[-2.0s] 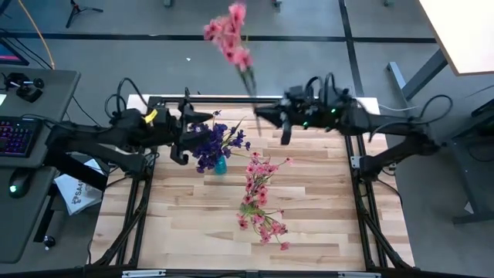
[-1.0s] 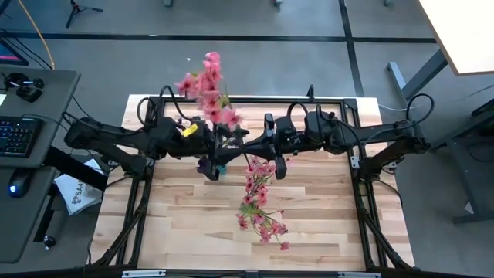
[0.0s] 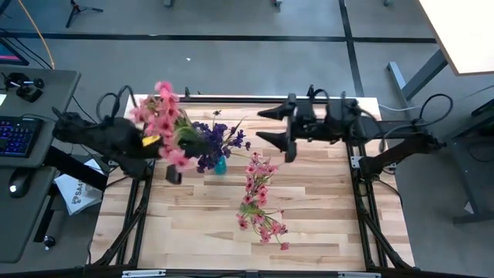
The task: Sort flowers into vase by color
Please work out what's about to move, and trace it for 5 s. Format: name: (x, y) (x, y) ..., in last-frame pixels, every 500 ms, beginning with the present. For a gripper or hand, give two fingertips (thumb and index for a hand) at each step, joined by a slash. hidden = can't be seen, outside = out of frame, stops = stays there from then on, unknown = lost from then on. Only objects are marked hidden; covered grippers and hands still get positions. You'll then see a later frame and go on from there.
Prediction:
pink flower bunch with long stem: (170, 132) (164, 161) (188, 161) (204, 153) (214, 151) (221, 153) (227, 158) (232, 169) (237, 179) (239, 186) (236, 188)
robot's left gripper: (213, 144)/(213, 144) (205, 187)/(205, 187) (220, 189)/(220, 189) (233, 180)/(233, 180) (238, 176)/(238, 176) (246, 180)/(246, 180) (247, 181)/(247, 183) (247, 185)/(243, 195) (249, 193)/(248, 198) (246, 195)/(245, 199) (242, 191)/(238, 201)
robot's right gripper: (255, 134)/(256, 117) (263, 131)/(266, 112) (263, 127)/(267, 109) (264, 130)/(268, 112) (260, 131)/(265, 113) stops

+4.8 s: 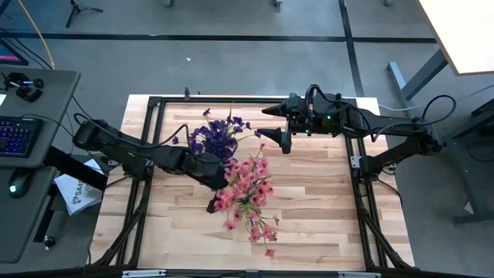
pink flower bunch with long stem: (240, 189) (229, 186) (227, 187) stops
robot's left gripper: (246, 193)/(243, 201) (228, 185)/(225, 195) (210, 170)/(209, 180) (198, 174)/(195, 183) (189, 154)/(188, 159) (191, 158)/(191, 158) stops
robot's right gripper: (258, 130)/(262, 112) (258, 131)/(263, 113) (258, 130)/(262, 112) (259, 130)/(262, 113) (265, 133)/(269, 116) (286, 136)/(286, 135) (300, 144)/(300, 144) (306, 159)/(306, 159) (306, 162)/(306, 162) (310, 173)/(310, 173) (308, 175)/(308, 175)

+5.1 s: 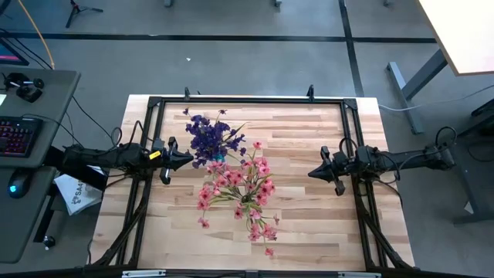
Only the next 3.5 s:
human hand: outside outside outside outside (0, 215)/(9, 205) (1, 197)/(17, 181) (2, 187)/(19, 170) (2, 186)/(17, 168)

